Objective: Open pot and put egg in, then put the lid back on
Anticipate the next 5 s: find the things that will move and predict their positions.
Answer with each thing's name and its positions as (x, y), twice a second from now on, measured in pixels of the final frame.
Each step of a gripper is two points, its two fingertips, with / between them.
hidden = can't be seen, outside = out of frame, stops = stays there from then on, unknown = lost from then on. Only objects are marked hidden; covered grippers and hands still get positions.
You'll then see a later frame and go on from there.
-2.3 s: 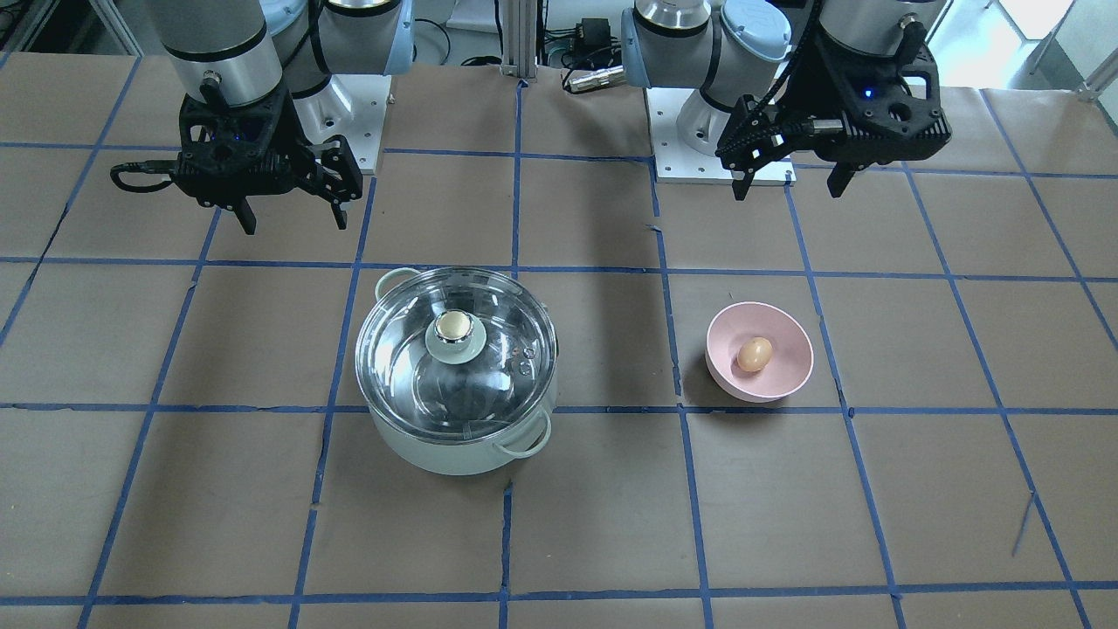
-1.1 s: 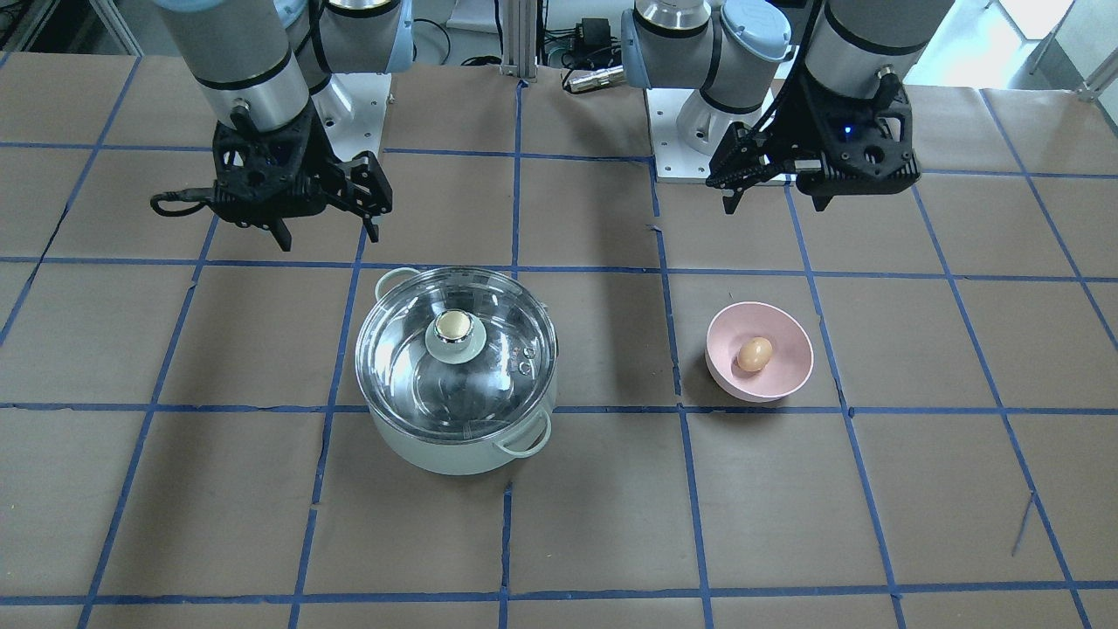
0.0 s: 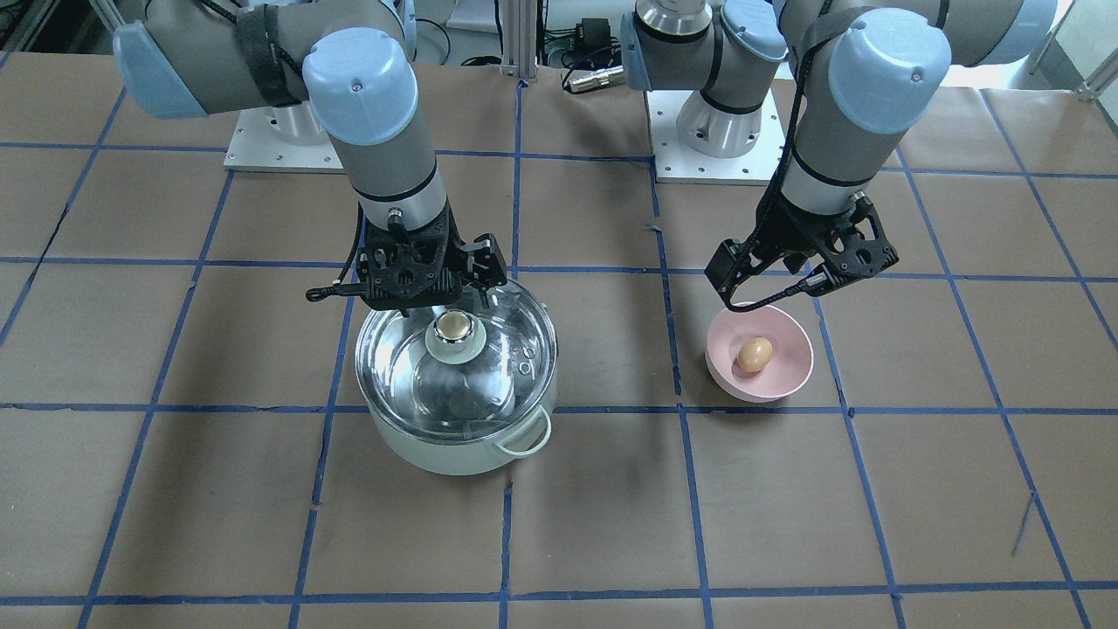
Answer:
glass pot lid with knob: (456, 353) (456, 353) (456, 353) (450, 349) (416, 328) (381, 307) (355, 279) (336, 255) (330, 254) (323, 254) (314, 257)
robot's left gripper: (783, 268)/(721, 291) (778, 276)/(715, 293) (790, 283)/(725, 291) (786, 291)/(720, 286) (787, 307)/(723, 285) (793, 333)/(735, 296) (785, 343)/(733, 303) (777, 363)/(730, 321) (775, 368)/(730, 327) stops
robot's right gripper: (476, 298)/(402, 304) (487, 310)/(412, 317) (485, 319)/(417, 327) (469, 328)/(428, 333) (444, 326)/(402, 331) (410, 285)/(364, 289) (369, 235)/(319, 240) (355, 209)/(304, 213) (340, 211)/(290, 215) (341, 212)/(292, 216) (321, 214)/(271, 221)

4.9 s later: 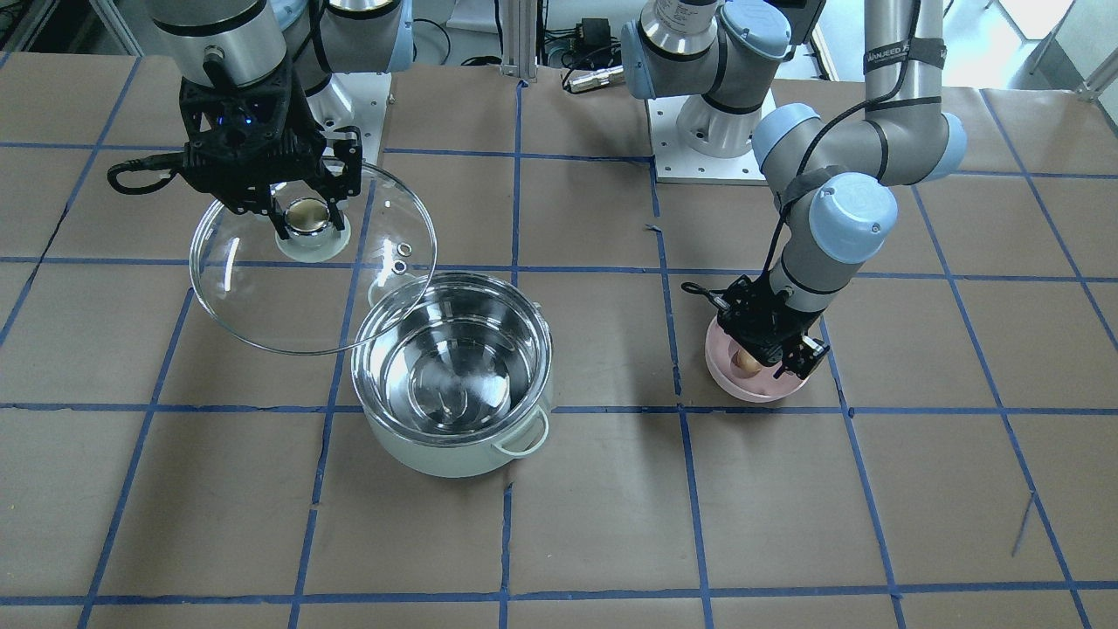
robot's left gripper: (770, 374)/(726, 333) (769, 376)/(724, 334) (768, 376)/(723, 335) (769, 376)/(723, 335) (770, 375)/(724, 334) (773, 370)/(728, 332) (769, 373)/(729, 340) (762, 372)/(737, 352) (762, 371)/(738, 353) stops

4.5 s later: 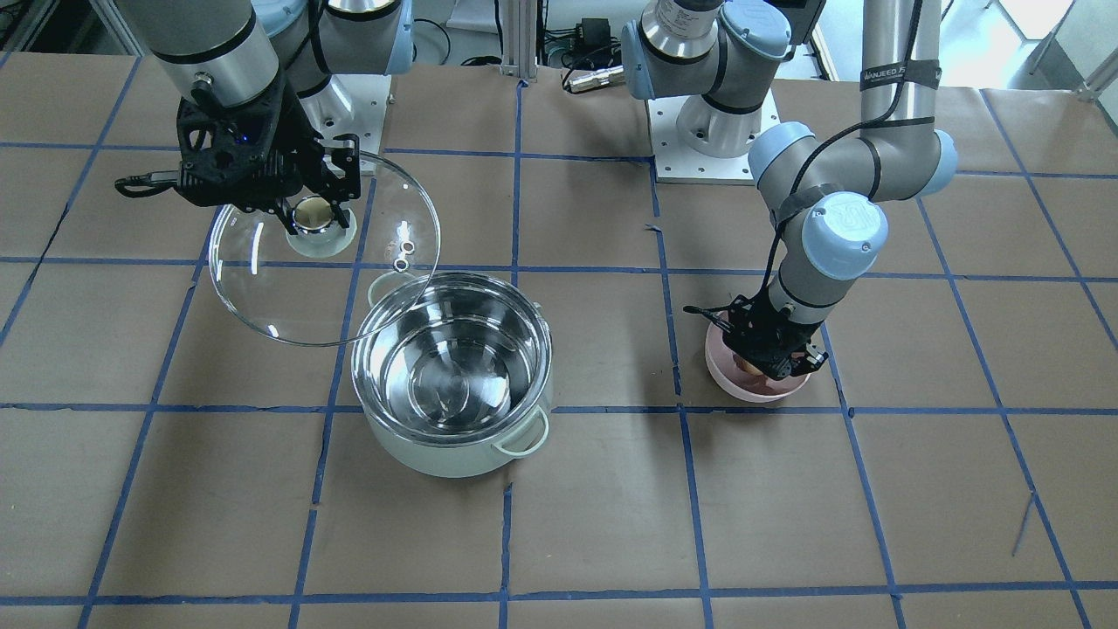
glass pot lid with knob: (325, 248) (323, 248) (318, 249) (307, 251) (297, 253) (287, 256) (278, 258) (277, 258) (277, 257) (285, 260) (314, 275)
brown egg: (753, 362) (757, 354) (744, 347) (692, 339) (641, 331) (588, 328) (530, 343) (511, 353) (504, 362) (499, 370) (503, 378)
robot's left gripper: (765, 372)/(740, 354) (773, 367)/(746, 350) (774, 352)/(745, 337) (745, 344)/(713, 330) (681, 331)/(645, 322) (599, 324)/(562, 319) (537, 337)/(499, 335) (512, 355)/(476, 352) (508, 363)/(473, 361) (510, 364)/(474, 362) (523, 362)/(466, 356)
robot's right gripper: (335, 212)/(288, 216) (333, 212)/(286, 217) (332, 212)/(285, 217) (325, 213)/(278, 219) (304, 217)/(256, 223) (300, 218)/(253, 225) (293, 219)/(246, 226) (282, 221)/(235, 228) (285, 221)/(239, 228) stops

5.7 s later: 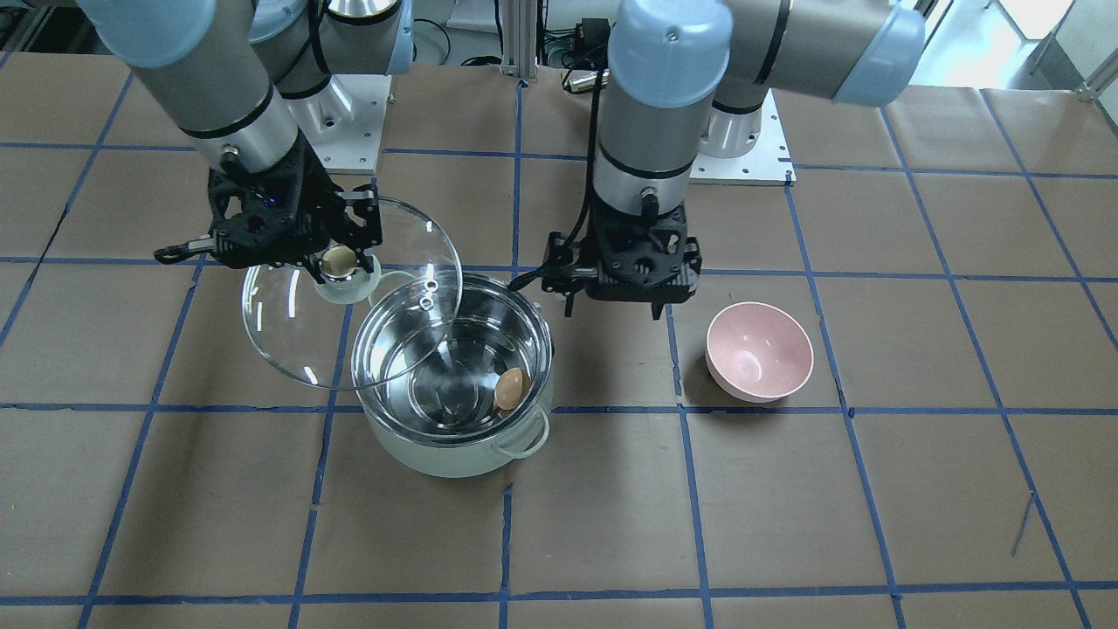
glass pot lid with knob: (351, 294) (407, 314) (436, 334) (457, 351) stops
robot's left gripper: (642, 313)/(562, 308) (758, 220)/(674, 216) (808, 181)/(723, 179) (840, 186)/(755, 186) (851, 182)/(766, 183) (852, 181)/(768, 183) (854, 184)/(770, 185) (850, 193)/(766, 194) (840, 195)/(756, 195) stops
robot's right gripper: (358, 254)/(314, 262) (458, 301)/(416, 311) (474, 318)/(433, 328) (469, 319)/(429, 331) (467, 318)/(426, 329) stops

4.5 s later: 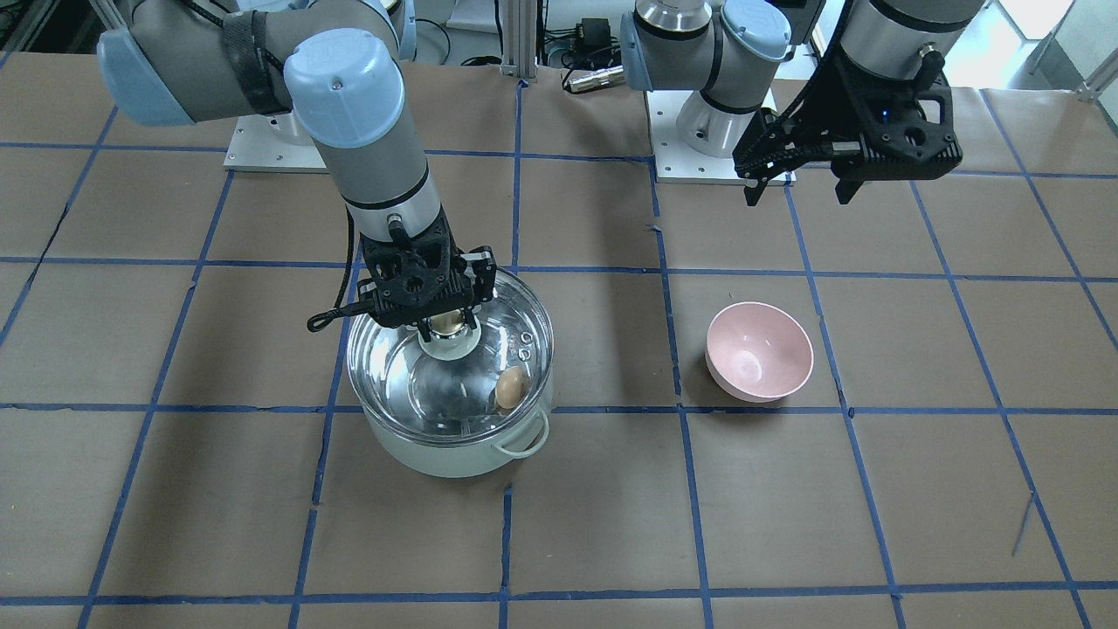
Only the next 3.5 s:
robot's right gripper: (464, 319)/(422, 330) (468, 320)/(419, 333) (461, 324)/(408, 338) (401, 308)/(316, 322) (316, 244)/(227, 247) (306, 211)/(216, 211) (320, 211)/(231, 213) (331, 214)/(242, 218)

